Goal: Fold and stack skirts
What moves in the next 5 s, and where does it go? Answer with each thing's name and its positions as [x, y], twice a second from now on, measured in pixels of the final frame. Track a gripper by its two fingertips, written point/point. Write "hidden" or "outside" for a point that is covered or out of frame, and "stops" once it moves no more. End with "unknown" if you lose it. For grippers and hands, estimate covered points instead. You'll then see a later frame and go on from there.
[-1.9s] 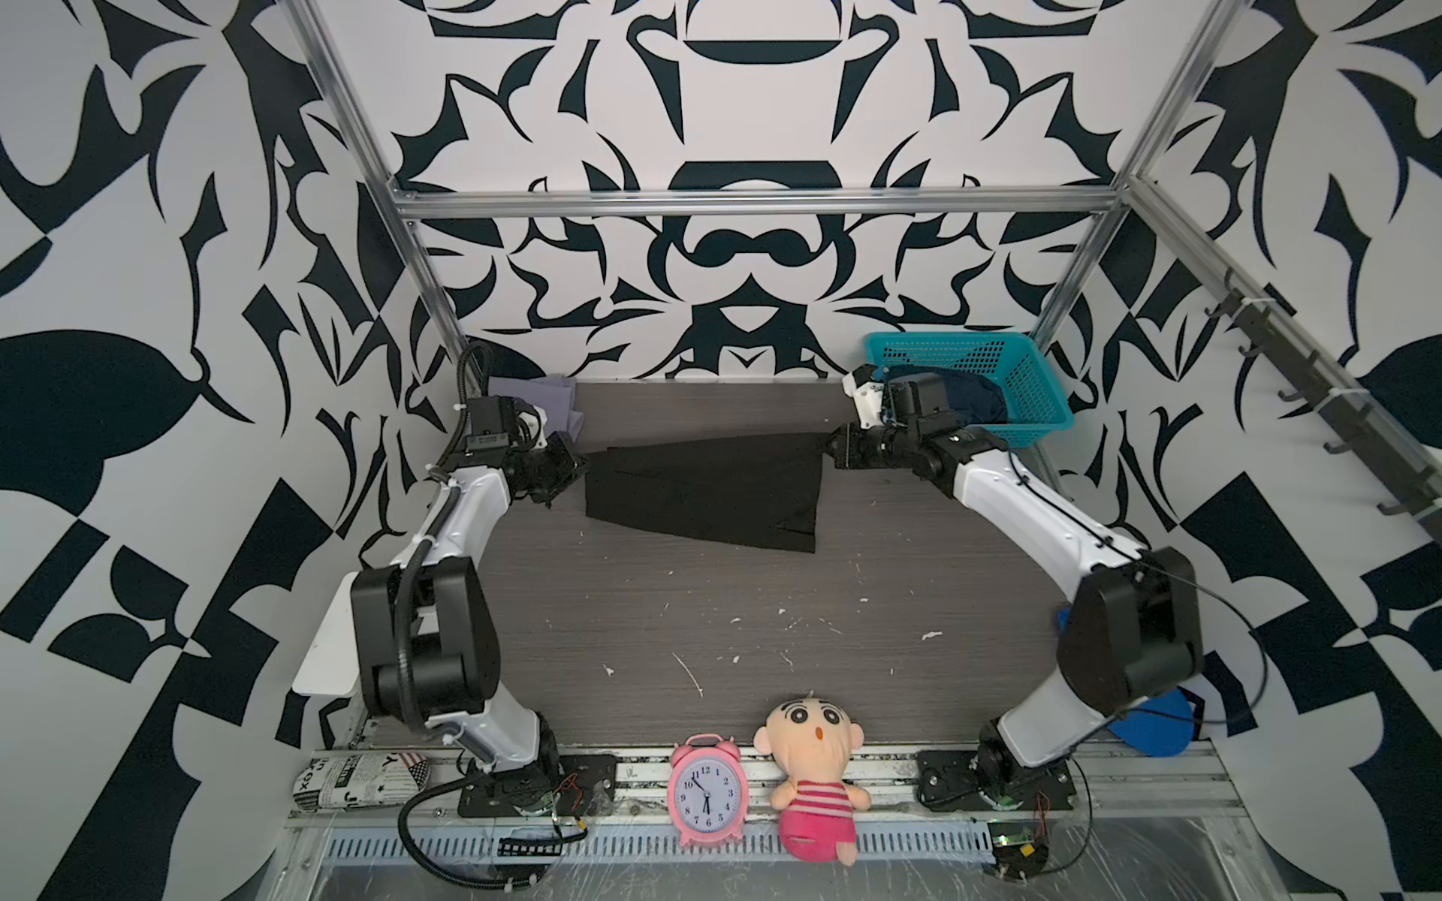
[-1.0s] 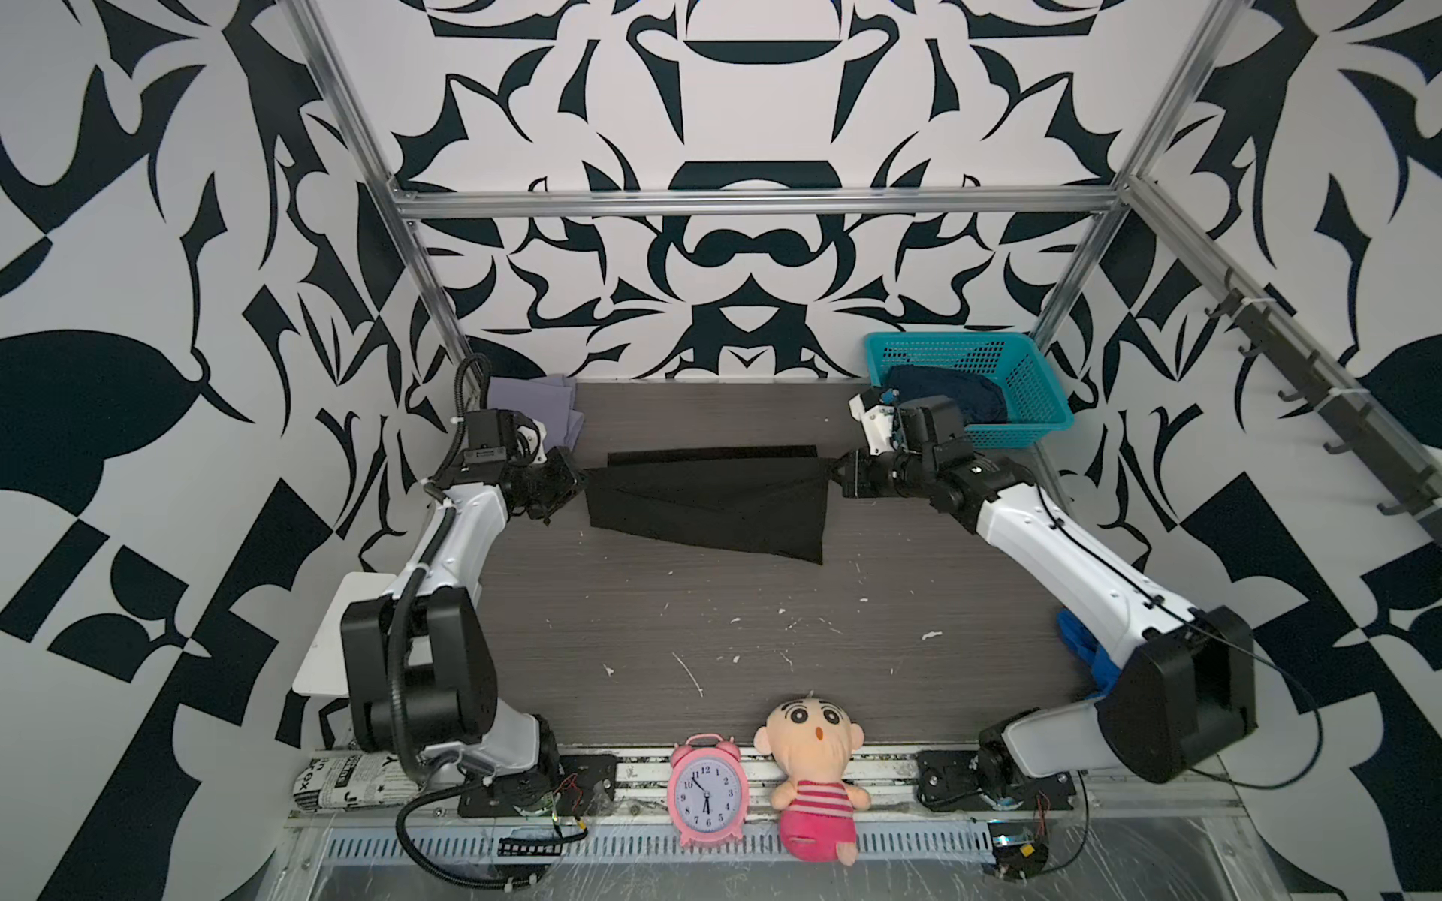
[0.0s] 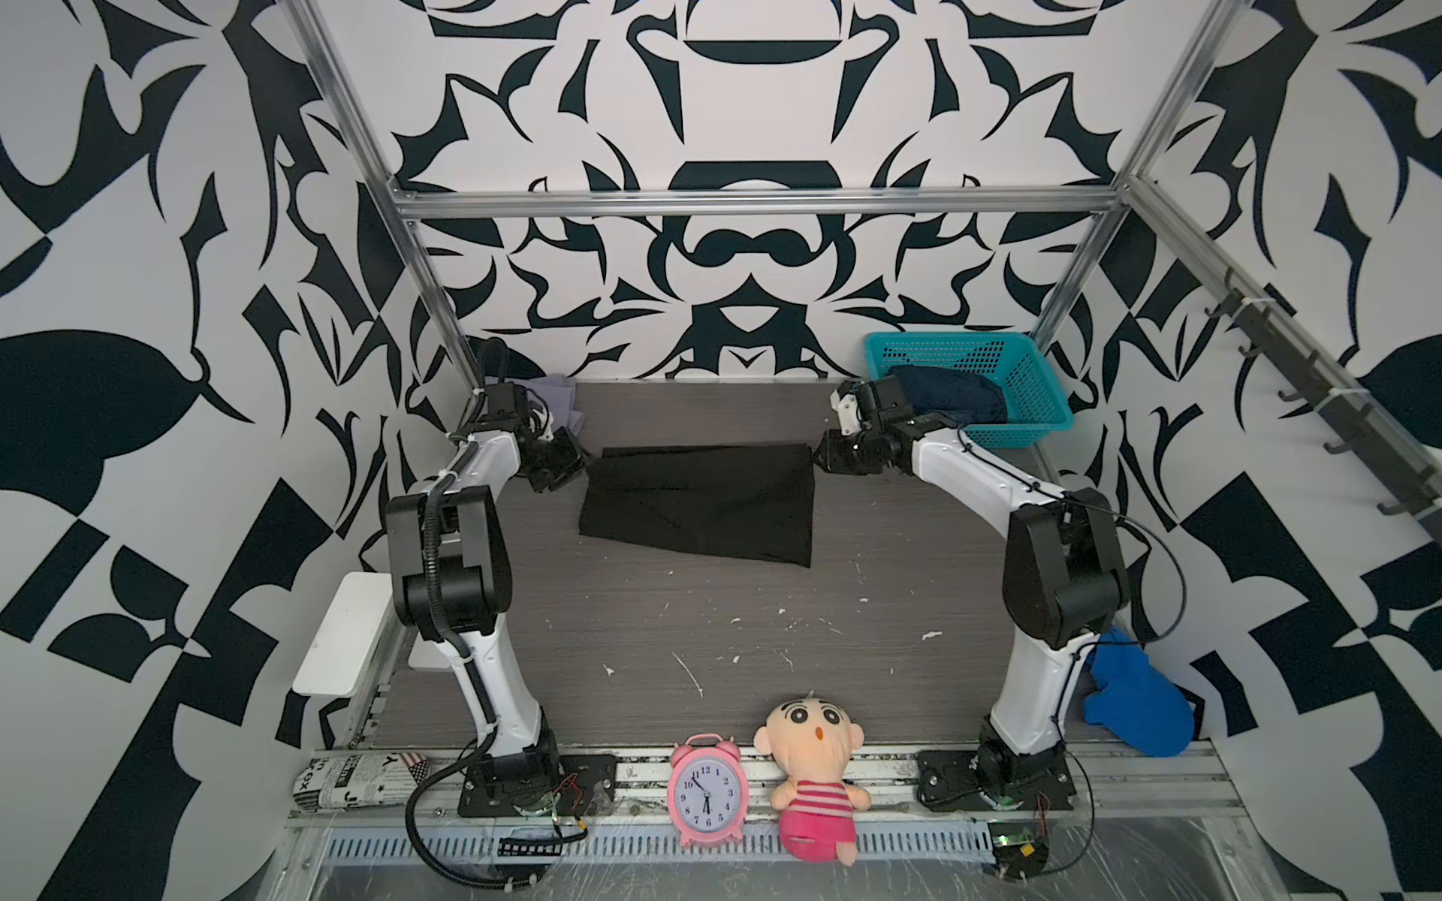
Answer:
left gripper: [593, 460]/[588, 469] [587, 429]/[583, 444] [603, 447]/[598, 461] [611, 441]/[607, 453] [608, 437]/[602, 449] [605, 459]/[598, 474] [617, 486]/[610, 504] [615, 491]/[608, 508] [613, 496]/[607, 512] stops
right gripper: [813, 450]/[816, 462] [822, 433]/[823, 449] [805, 458]/[808, 471] [807, 469]/[809, 483] [806, 460]/[808, 473] [781, 465]/[786, 478] [750, 498]/[758, 512] [774, 493]/[781, 507] [799, 489]/[804, 502] [815, 492]/[820, 505] [810, 493]/[816, 506]

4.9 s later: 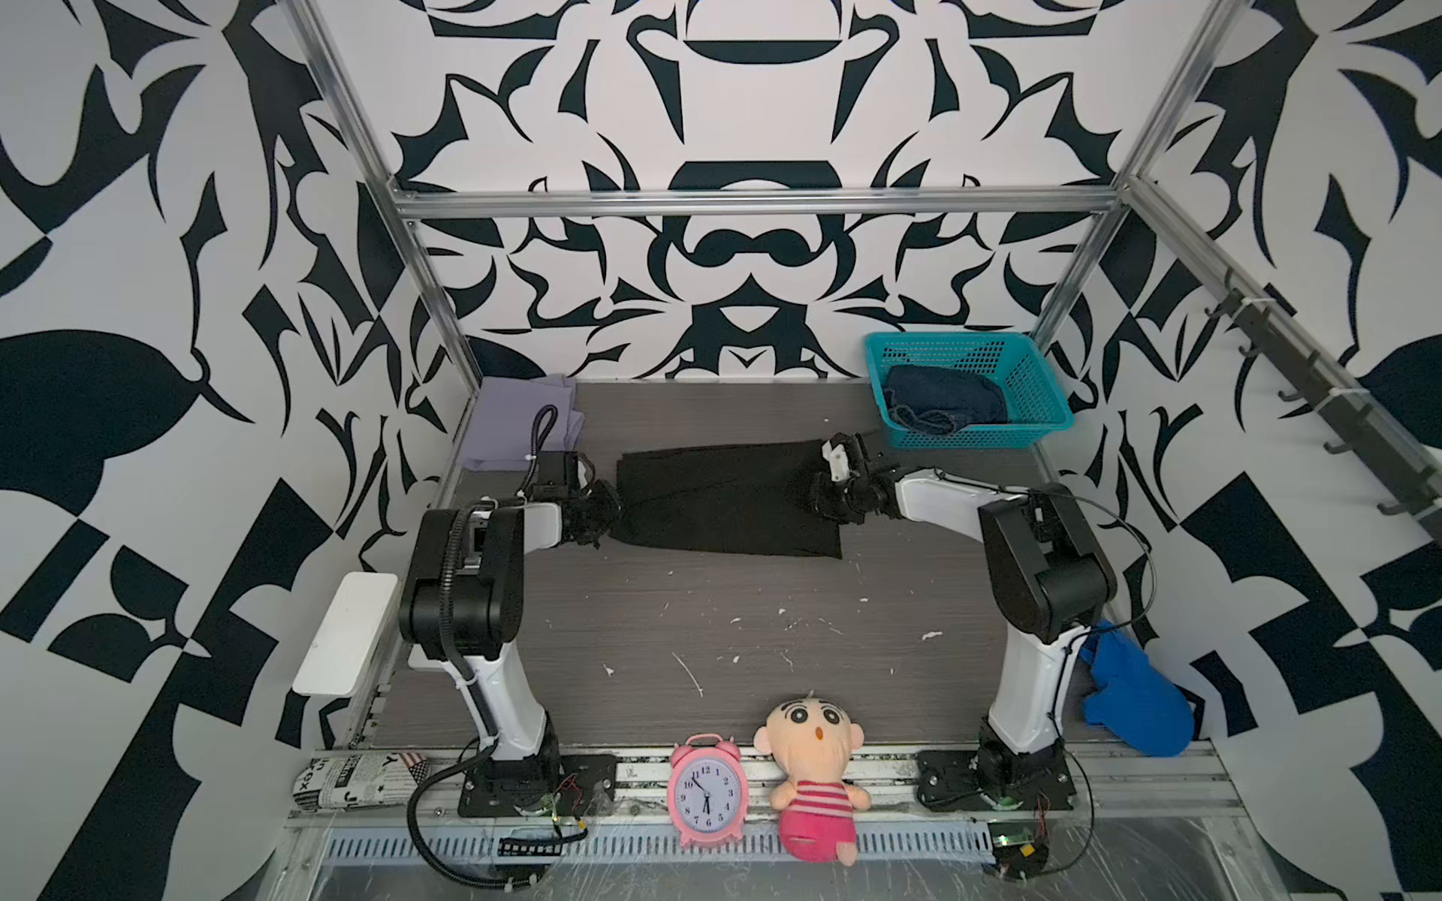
black skirt: [732, 498] [725, 500] [718, 501] [715, 501] [723, 504] [737, 510] [748, 513] [759, 515] stops
left gripper: [622, 507]/[617, 520] [613, 493]/[608, 507] [613, 483]/[608, 496] [627, 458]/[623, 469] [671, 431]/[666, 442] [713, 440]/[706, 451] [732, 453]/[724, 463] [751, 466]/[742, 475] [791, 488]/[780, 497] [785, 491]/[772, 501] [784, 487]/[768, 498]
right gripper: [813, 496]/[820, 509] [795, 482]/[800, 496] [735, 489]/[742, 501] [698, 494]/[707, 505] [703, 498]/[712, 510] [721, 501]/[729, 512] [742, 496]/[750, 509] [764, 492]/[771, 505] [783, 489]/[789, 503] [795, 476]/[800, 490] [830, 496]/[835, 510]

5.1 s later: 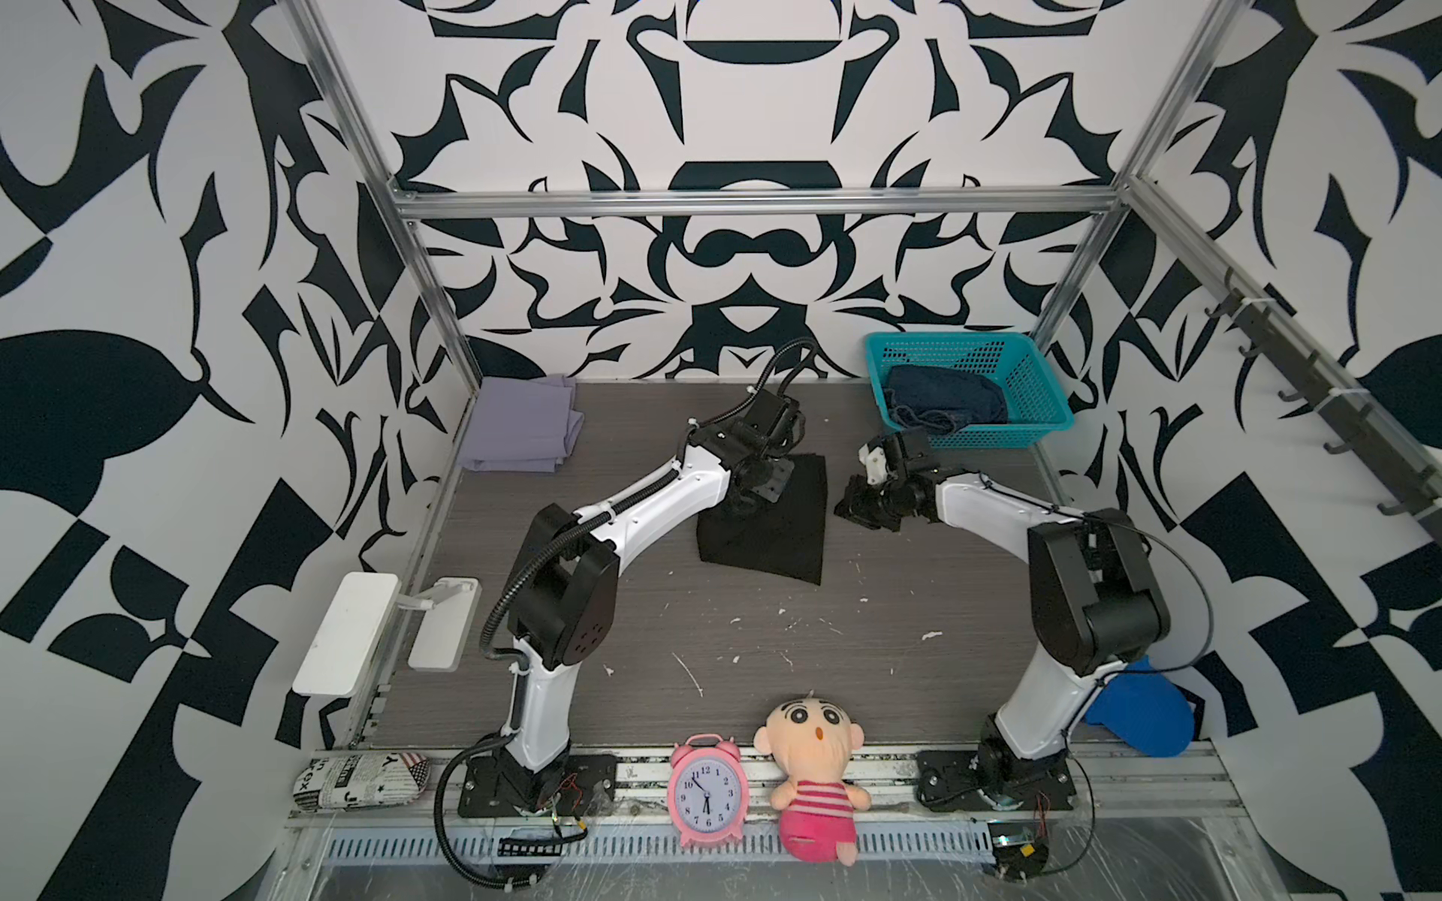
left gripper: [784, 487]/[768, 498] [802, 498]/[789, 509] [834, 511]/[818, 523] [834, 520]/[816, 532] [775, 405]/[762, 432] [795, 478]/[782, 500] [782, 472]/[771, 493] [768, 467]/[761, 486] [744, 466]/[740, 484] [737, 481]/[732, 499] [766, 499]/[759, 519]
right gripper: [838, 502]/[843, 516] [831, 516]/[836, 529] [829, 518]/[834, 529] [829, 518]/[834, 529] [829, 518]/[834, 529] [854, 482]/[858, 498] [837, 488]/[841, 504] [819, 494]/[824, 510] [807, 514]/[813, 529] [810, 532]/[817, 545] [813, 510]/[818, 526]

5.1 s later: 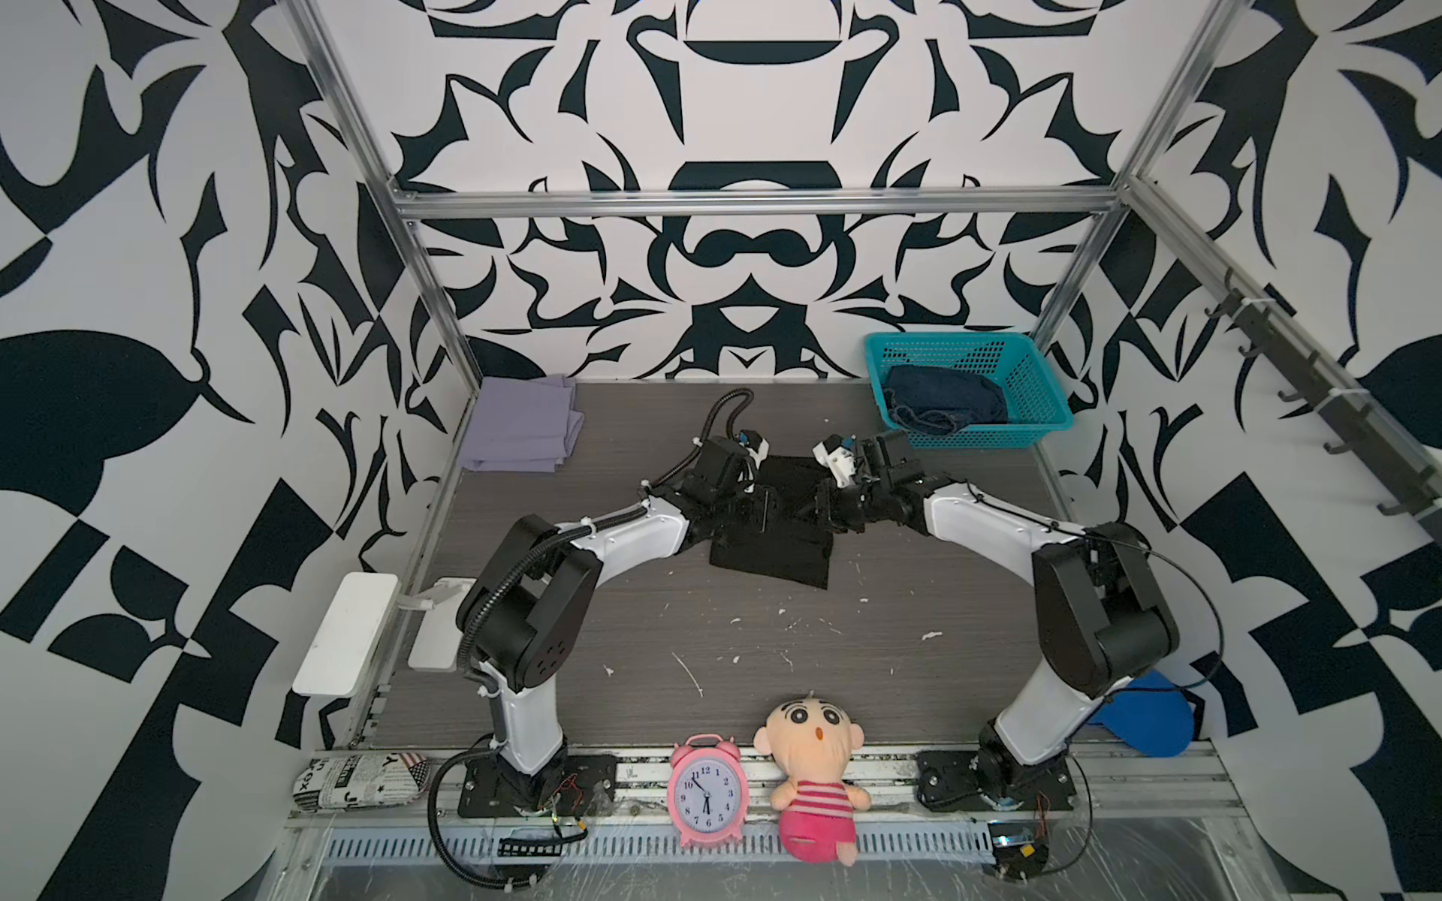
left gripper: [773, 502]/[766, 523] [759, 526]/[752, 546] [757, 527]/[750, 547] [757, 527]/[750, 547] [756, 527]/[749, 547] [745, 516]/[739, 537] [730, 496]/[726, 515] [730, 484]/[728, 502] [749, 486]/[747, 500] stops
right gripper: [813, 505]/[818, 520] [805, 533]/[811, 546] [806, 511]/[812, 524] [805, 479]/[812, 492] [805, 498]/[812, 511] [800, 544]/[807, 557] [799, 553]/[806, 566] [802, 554]/[809, 568] [806, 552]/[813, 566] [808, 552]/[815, 565] [812, 529]/[823, 548]

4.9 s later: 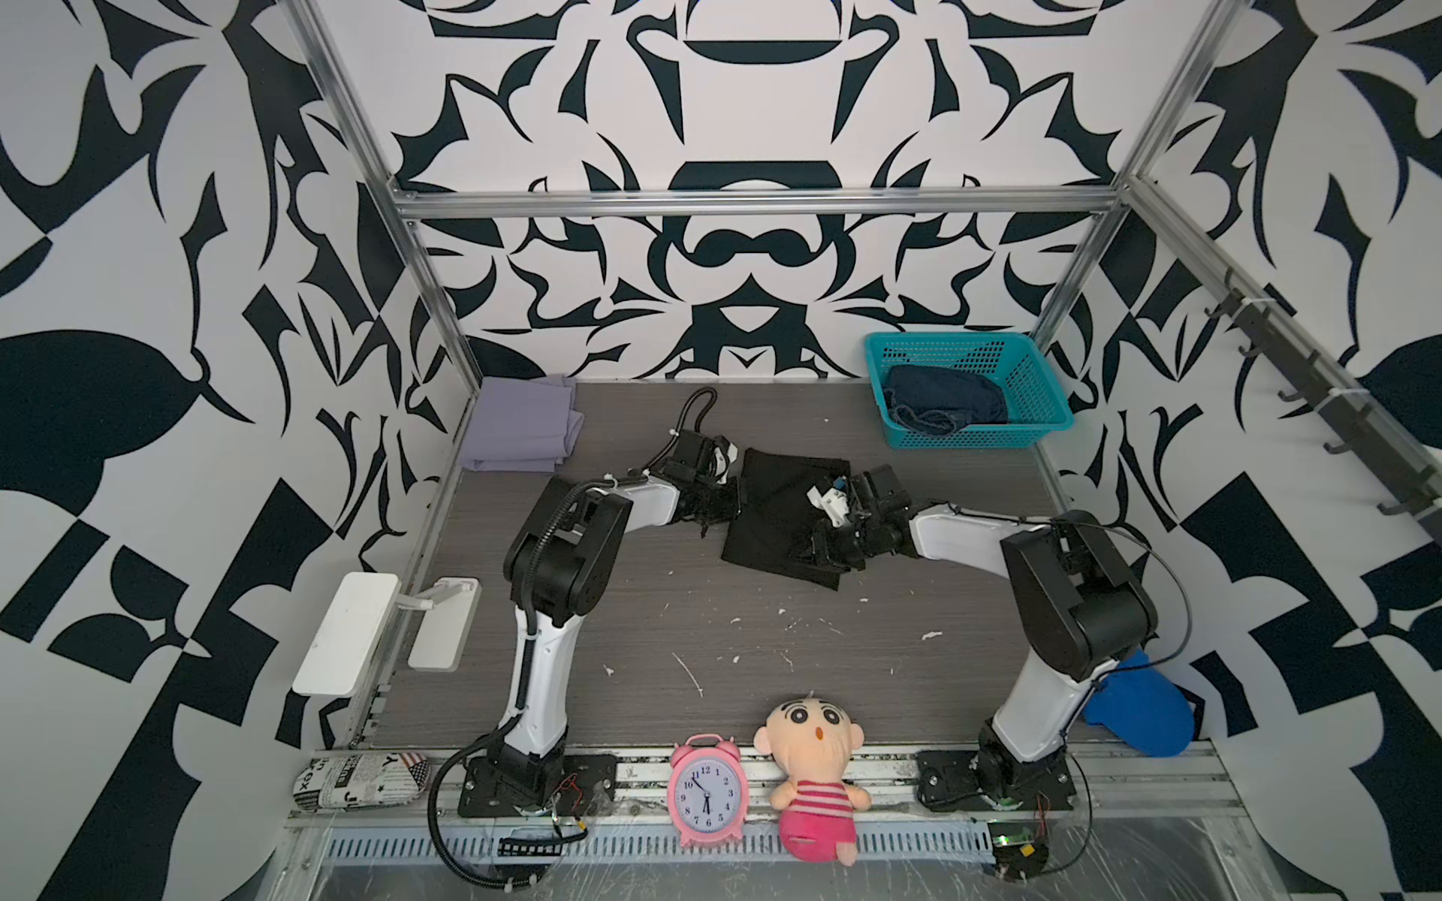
black skirt: [786, 518] [768, 509] [696, 437] [646, 408] [595, 378] [570, 392] [536, 399] [534, 408] [526, 406] stops
left gripper: [746, 496]/[743, 507] [728, 487]/[725, 496] [683, 403]/[680, 412] [633, 376]/[631, 385] [584, 349]/[581, 358] [550, 358]/[548, 367] [514, 367]/[511, 376] [514, 383]/[511, 392] [506, 388]/[503, 400] [527, 372]/[520, 391] [584, 335]/[573, 363]
right gripper: [809, 547]/[816, 561] [827, 457]/[852, 496] [795, 487]/[807, 509] [774, 489]/[784, 511] [753, 491]/[762, 514] stops

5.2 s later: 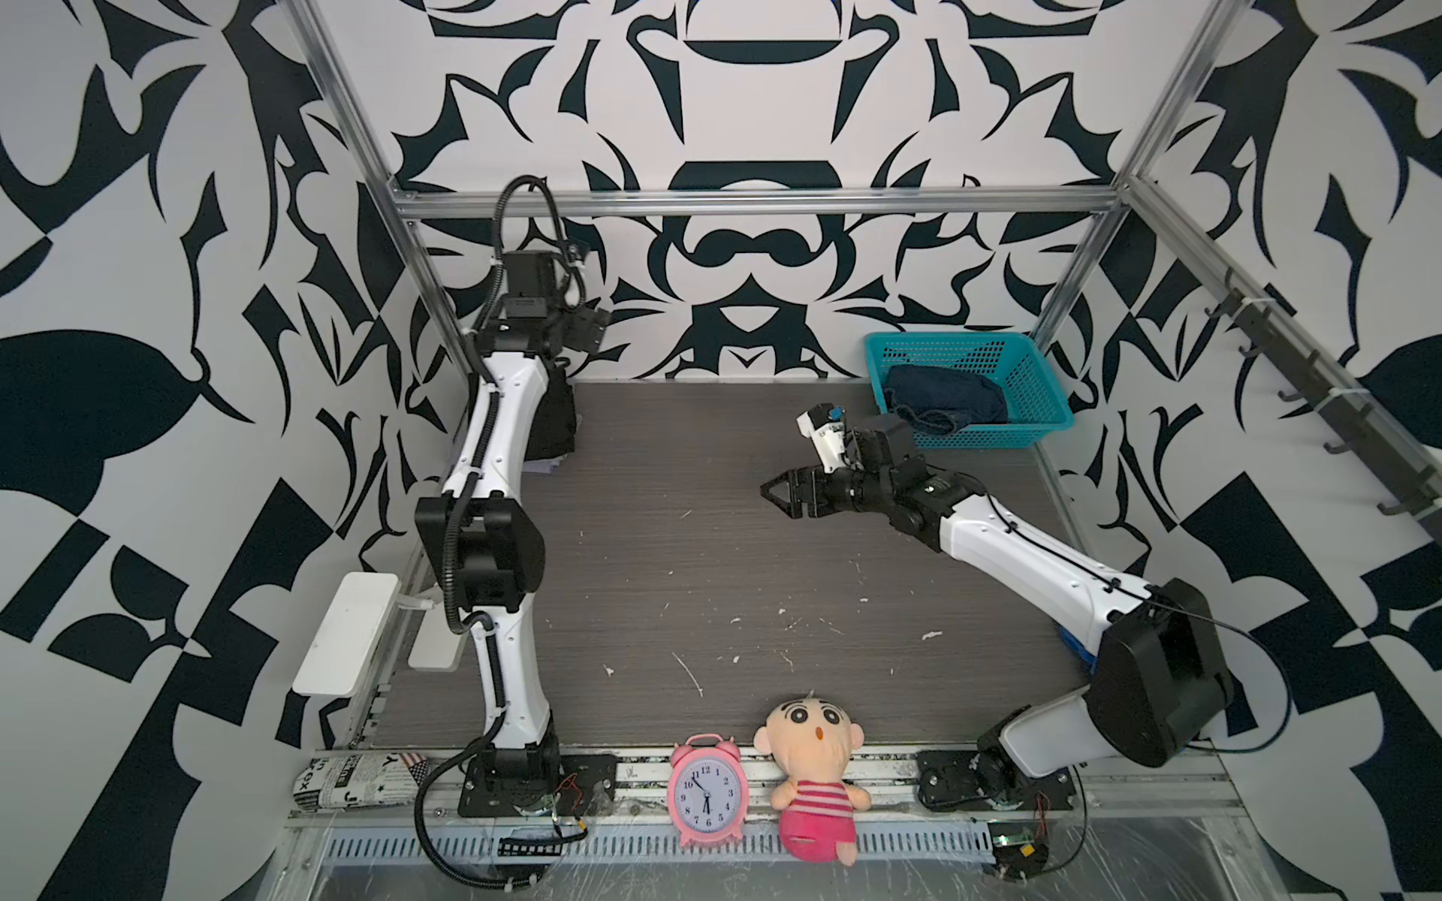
blue denim skirt: [944, 399] [944, 399] [944, 399] [944, 399] [944, 399] [942, 394] [967, 347] [951, 354] [868, 455] [801, 515] [780, 521]
left gripper: [611, 318]/[599, 349] [771, 397]/[757, 432] [836, 432]/[823, 469] [849, 440]/[836, 476] [847, 441]/[836, 478] [845, 441]/[834, 478] [861, 383]/[845, 423] [831, 409]/[819, 447] [795, 423]/[786, 457] [748, 427]/[740, 455] [726, 422]/[718, 450]
right gripper: [762, 484]/[773, 509] [802, 437]/[809, 460] [867, 395]/[871, 420] [915, 391]/[918, 416] [949, 401]/[953, 421] [949, 394]/[951, 405] [1009, 261]/[1012, 273] [1022, 224]/[1020, 239] [894, 296]/[893, 309] [749, 370]/[753, 387] [770, 394]/[780, 419]

